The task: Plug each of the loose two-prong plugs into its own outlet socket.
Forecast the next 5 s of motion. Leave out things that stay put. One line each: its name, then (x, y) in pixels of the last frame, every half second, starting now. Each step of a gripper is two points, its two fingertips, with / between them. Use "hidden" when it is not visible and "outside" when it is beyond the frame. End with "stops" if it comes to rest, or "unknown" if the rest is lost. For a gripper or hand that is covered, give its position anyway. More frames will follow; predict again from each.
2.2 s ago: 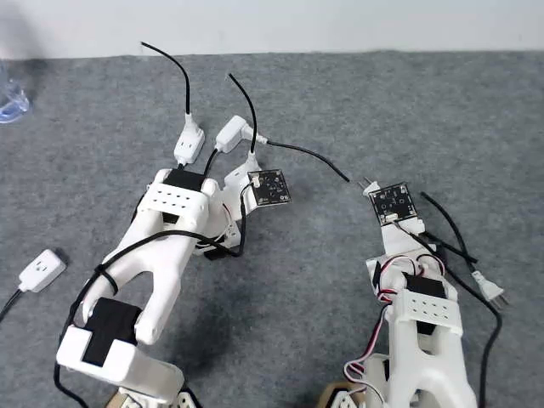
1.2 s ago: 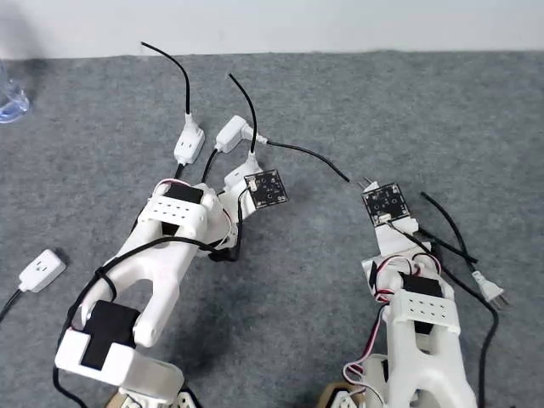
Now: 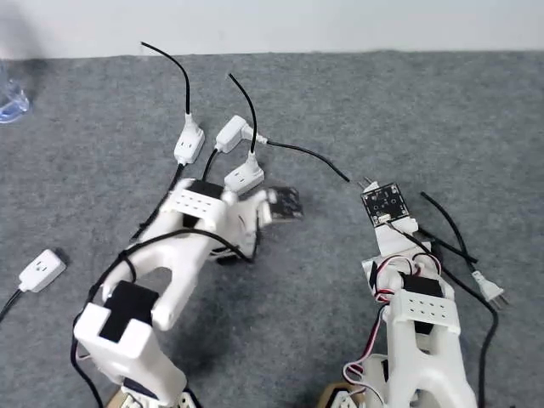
left gripper: (239, 256)/(231, 232) (264, 282)/(260, 258) (269, 290)/(264, 259) (272, 276)/(260, 245) (211, 237)/(185, 225) (185, 248)/(158, 243) (180, 258)/(153, 253) stops
right gripper: (385, 265)/(401, 261) (385, 265)/(401, 261) (386, 265)/(403, 261) (389, 265)/(405, 261) (423, 255)/(443, 254) (451, 267)/(474, 262) (466, 273)/(488, 263) (472, 268)/(485, 262) (459, 263)/(467, 262) (436, 258)/(442, 260) (413, 253)/(418, 259)

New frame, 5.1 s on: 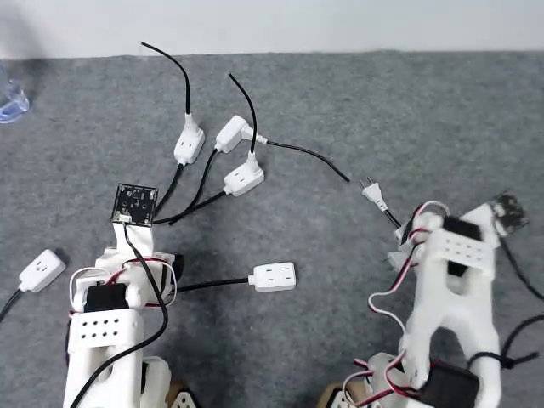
white two-prong plug with black cord: hidden hidden (360, 271) hidden hidden hidden hidden hidden (350, 237) (349, 237) hidden
right gripper: (408, 252)/(413, 258) (396, 251)/(398, 252) (385, 250)/(383, 245) (377, 256)/(373, 249) (371, 268)/(367, 261) (365, 275)/(361, 269) (352, 244)/(353, 235) (352, 244)/(354, 232) (359, 251)/(360, 228) (358, 252)/(358, 225) (352, 250)/(351, 225)

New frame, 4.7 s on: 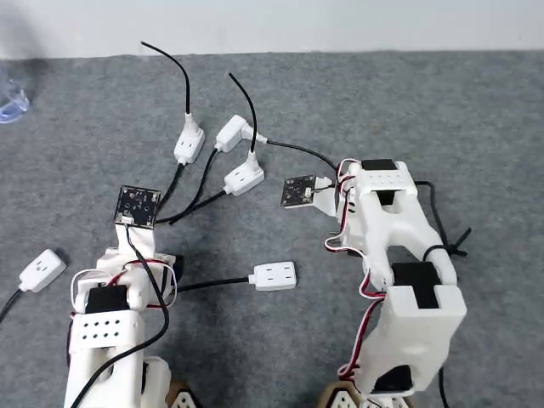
left gripper: (180, 258)/(153, 253) (180, 258)/(153, 253) (180, 258)/(153, 253) (183, 258)/(156, 253) (210, 249)/(182, 248) (254, 236)/(222, 239) (289, 227)/(255, 234) (300, 226)/(265, 233) (300, 226)/(265, 233) (298, 225)/(263, 232) (294, 224)/(260, 230)
right gripper: (355, 251)/(354, 224) (350, 250)/(349, 226) (348, 248)/(347, 229) (347, 247)/(347, 230) (344, 250)/(346, 234) (340, 255)/(346, 239) (334, 255)/(342, 240) (319, 252)/(328, 237) (309, 254)/(318, 239) (305, 257)/(314, 241) (300, 258)/(310, 243)

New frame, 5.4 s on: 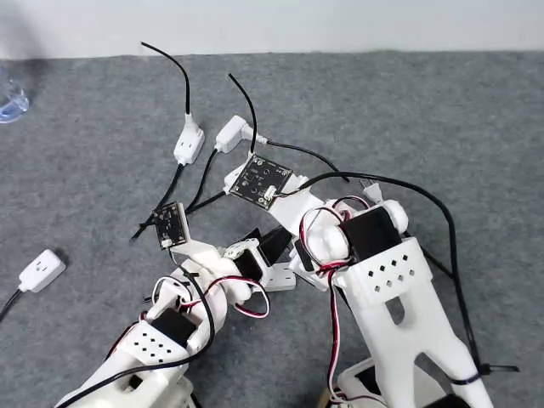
left gripper: (292, 223)/(258, 229) (292, 222)/(258, 228) (292, 223)/(258, 230) (287, 221)/(253, 228) (277, 216)/(243, 224) (264, 212)/(230, 223) (264, 214)/(230, 225) (264, 215)/(230, 226) (264, 215)/(230, 226) (264, 215)/(230, 226) (269, 218)/(235, 227)
right gripper: (297, 259)/(306, 244) (296, 258)/(305, 243) (295, 257)/(304, 241) (294, 256)/(303, 241) (297, 256)/(306, 241) (314, 258)/(323, 242) (330, 280)/(340, 264) (342, 298)/(351, 283) (336, 298)/(345, 283) (336, 291)/(344, 276) (331, 291)/(340, 275)

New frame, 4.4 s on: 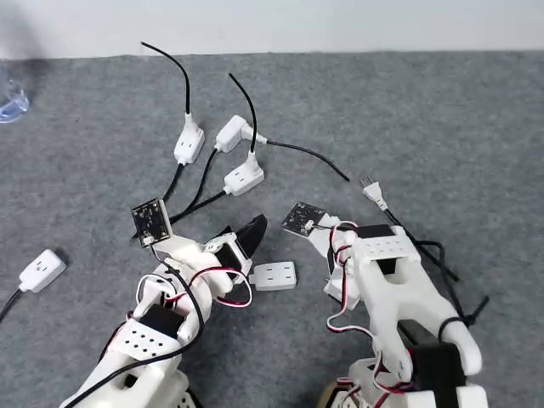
left gripper: (264, 215)/(230, 226) (264, 215)/(230, 226) (291, 229)/(255, 232) (297, 234)/(262, 233) (300, 234)/(264, 233) (299, 233)/(264, 232) (298, 232)/(263, 231) (296, 231)/(261, 230) (293, 231)/(258, 231) (285, 227)/(250, 228) (274, 221)/(239, 223)
right gripper: (337, 292)/(345, 276) (332, 291)/(341, 275) (326, 290)/(334, 275) (310, 283)/(319, 267) (300, 278)/(309, 263) (294, 276)/(303, 261) (298, 280)/(307, 265) (296, 277)/(305, 262) (296, 278)/(306, 262) stops

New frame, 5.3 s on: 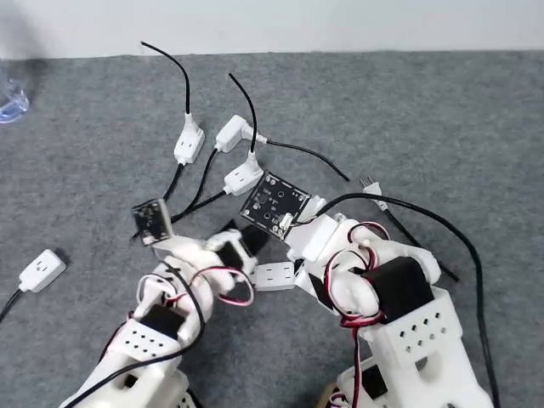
white two-prong plug with black cord: hidden hidden hidden hidden hidden hidden hidden (294, 266) (318, 267) (349, 283) (331, 280)
left gripper: (268, 218)/(233, 220) (195, 217)/(162, 229) (139, 274)/(108, 275) (135, 293)/(104, 291) stops
right gripper: (302, 279)/(311, 263) (303, 274)/(309, 258) (302, 270)/(301, 253) (294, 278)/(290, 261) (299, 268)/(296, 251) (299, 265)/(296, 248) (298, 269)/(294, 252) (299, 273)/(296, 256) (322, 276)/(320, 259) (357, 291)/(356, 273) (360, 289)/(357, 264)

